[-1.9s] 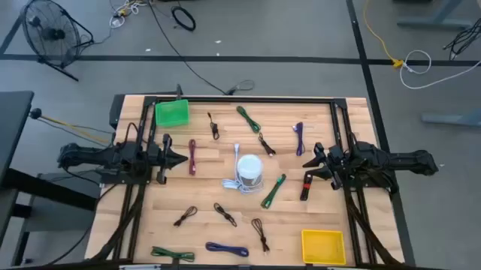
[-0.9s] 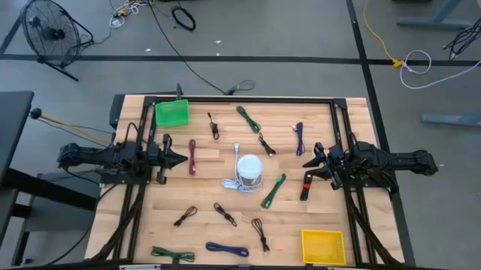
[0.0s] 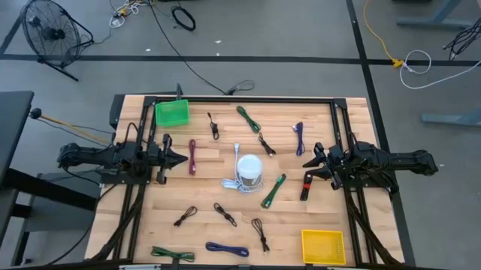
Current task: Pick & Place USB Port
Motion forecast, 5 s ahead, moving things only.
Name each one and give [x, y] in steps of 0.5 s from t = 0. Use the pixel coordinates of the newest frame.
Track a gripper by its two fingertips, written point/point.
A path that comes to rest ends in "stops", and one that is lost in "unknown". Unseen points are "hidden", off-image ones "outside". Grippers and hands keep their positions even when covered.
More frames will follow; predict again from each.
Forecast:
robot's right gripper: [305, 173]/[302, 167] [305, 173]/[303, 166] [310, 169]/[307, 162] [322, 152]/[321, 145] [292, 129]/[295, 124] [299, 126]/[304, 122] [297, 136]/[304, 131] [295, 137]/[305, 130] [295, 145]/[304, 139] [298, 146]/[302, 143] [298, 144]/[299, 144]

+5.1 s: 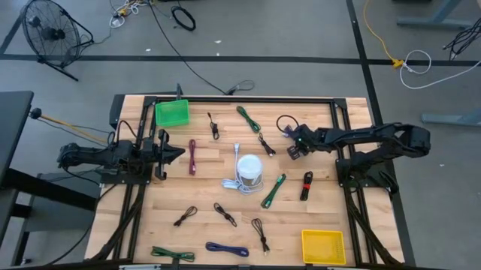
purple coiled cable: [296, 140] [291, 134] [293, 155] [305, 196] [317, 222] [321, 230] [320, 239] [318, 239] [318, 238] [319, 242] [319, 245]
robot's right gripper: [297, 143]/[298, 143] [291, 134]/[291, 133] [298, 160]/[298, 160] [312, 211]/[312, 210] [323, 228]/[323, 228] [328, 238]/[329, 238] [330, 250]/[331, 250] [324, 247]/[324, 247] [325, 245]/[326, 245] [324, 245]/[327, 240] [313, 215]/[317, 210]

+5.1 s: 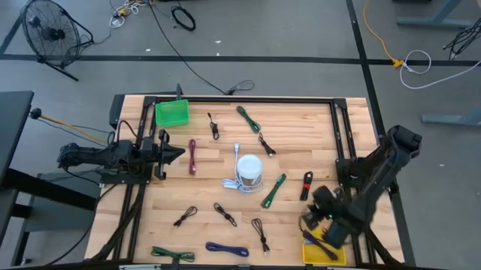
black cable with red strap: [307, 186] [307, 186] [306, 185] [302, 178] [286, 156] [253, 141] [240, 140] [240, 142] [241, 141] [223, 129] [200, 115]
robot's left gripper: [185, 151]/[185, 151] [185, 151]/[185, 151] [184, 150]/[184, 151] [183, 149]/[183, 149] [177, 145]/[177, 145] [191, 138]/[191, 144] [223, 133]/[223, 146] [242, 135]/[243, 148] [244, 137]/[244, 140] [232, 124]/[233, 127] [193, 100]/[195, 102]
robot's right gripper: [308, 206]/[313, 202] [304, 196]/[313, 192] [298, 190]/[309, 187] [307, 186]/[308, 186] [283, 157]/[283, 157] [249, 146]/[250, 145] [239, 143]/[239, 141] [238, 145]/[238, 144] [238, 146]/[239, 143] [244, 143]/[245, 140] [250, 147]/[251, 144]

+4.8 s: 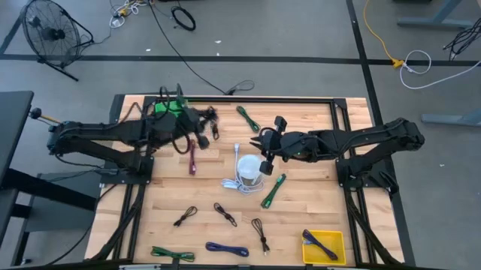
black cable with red strap: [204, 116] [194, 114] [183, 112] [174, 110] [173, 111] [173, 112] [174, 112] hidden hidden [174, 112] [174, 112]
robot's left gripper: [212, 108]/[213, 110] [179, 98]/[181, 100] [170, 101]/[170, 103] [170, 102]/[170, 105] [169, 107]/[169, 109] [171, 104]/[173, 107] [171, 100]/[175, 109] [195, 110]/[200, 117] [203, 127]/[211, 128] [211, 132]/[218, 132] [216, 129]/[223, 128]
robot's right gripper: [250, 144]/[251, 141] [250, 150]/[251, 146] [249, 157]/[250, 154] [249, 168]/[250, 165] [250, 171]/[250, 167] [250, 166]/[251, 163] [250, 166]/[251, 163] [250, 163]/[250, 159] [250, 163]/[250, 159] [249, 169]/[250, 165] [250, 175]/[251, 171]

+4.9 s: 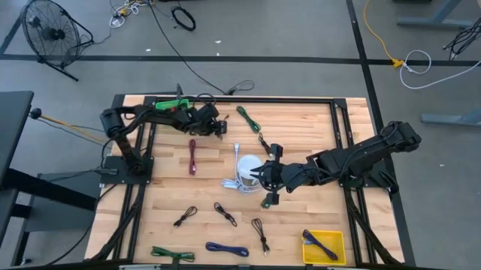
thin black cable: [219, 127] [218, 127] [213, 122] [200, 111] [180, 110] stops
robot's left gripper: [214, 130]/[221, 130] [219, 129]/[220, 129] [216, 128]/[217, 129] [182, 108]/[183, 109] [172, 110]/[173, 111] [170, 107]/[171, 108] [168, 104]/[172, 109] [176, 101]/[182, 106] [205, 113]/[206, 119] [213, 145]/[211, 152] [216, 166]/[213, 174]
robot's right gripper: [250, 175]/[251, 171] [250, 175]/[251, 171] [250, 175]/[251, 171] [251, 172]/[251, 169] [251, 172]/[251, 169] [250, 168]/[251, 164] [249, 165]/[250, 161] [252, 155]/[254, 152] [254, 128]/[256, 126] [251, 115]/[252, 112] [247, 115]/[249, 113]

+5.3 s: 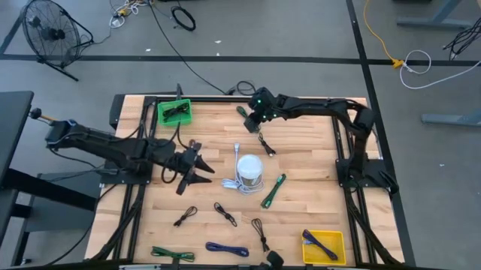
green coiled cable: [249, 119] [249, 119] [249, 119] [246, 117] [244, 115] [247, 122] [255, 141] [270, 180] [285, 219] [304, 243] [319, 244]
robot's right gripper: [247, 119]/[250, 116] [248, 126]/[253, 121] [250, 127]/[255, 122] [255, 130]/[256, 129] [253, 126]/[254, 126] [256, 121]/[257, 120] [266, 154]/[266, 153] [278, 206]/[278, 205] [293, 246]/[293, 245] [319, 254]/[319, 253] [337, 259]/[337, 258]

